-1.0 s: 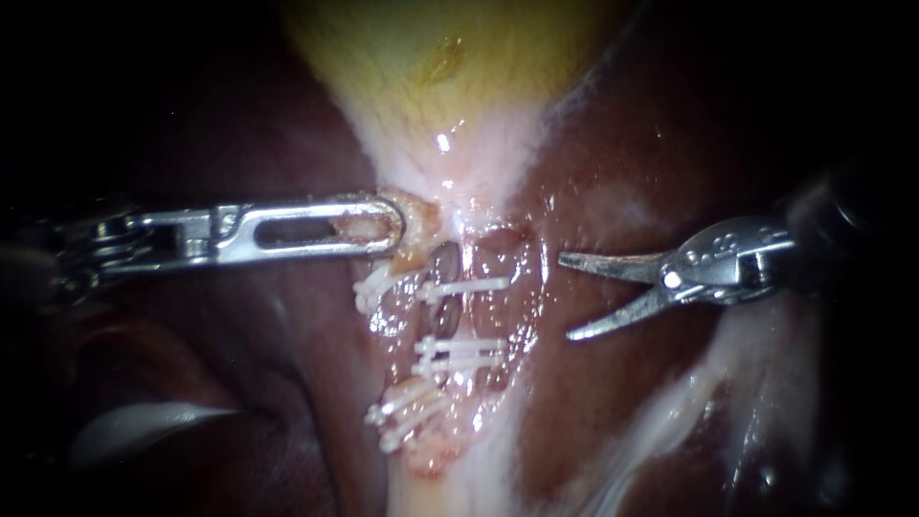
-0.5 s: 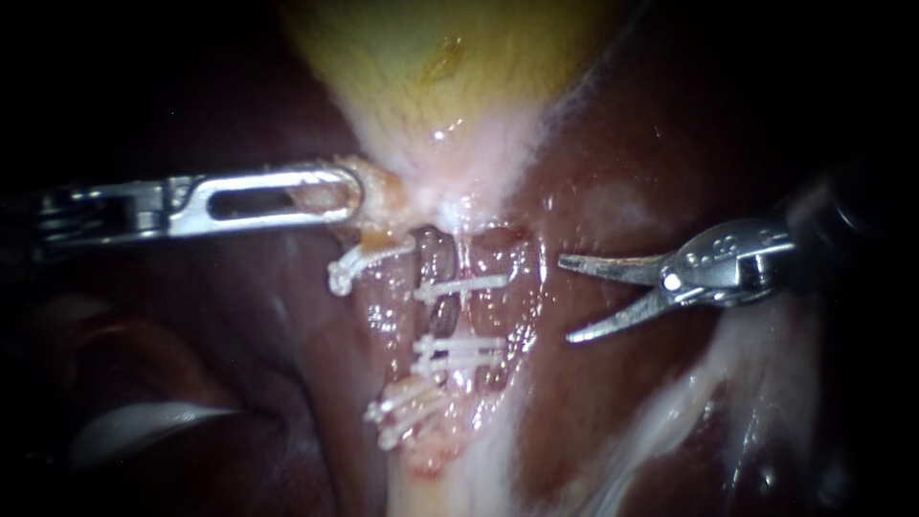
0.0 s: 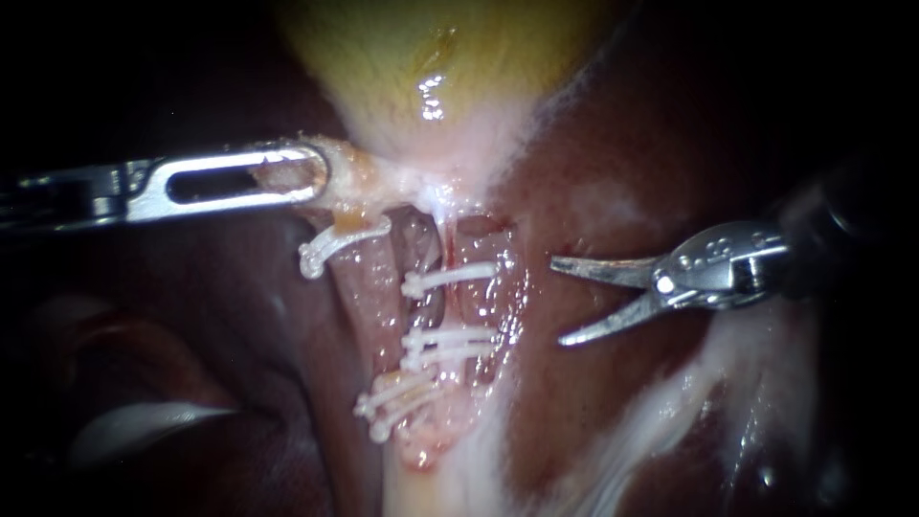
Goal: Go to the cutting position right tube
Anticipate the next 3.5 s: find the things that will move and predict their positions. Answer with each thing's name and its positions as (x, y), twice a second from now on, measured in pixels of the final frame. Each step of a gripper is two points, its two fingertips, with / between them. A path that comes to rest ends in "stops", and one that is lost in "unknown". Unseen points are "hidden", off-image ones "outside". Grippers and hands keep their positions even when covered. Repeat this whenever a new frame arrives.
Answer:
right gripper: (551, 263)/(559, 340) (505, 269)/(510, 348) (468, 283)/(458, 349) (458, 286)/(425, 342) (452, 289)/(411, 341) (447, 293)/(405, 346) (404, 307)/(398, 373) (389, 302)/(386, 365)

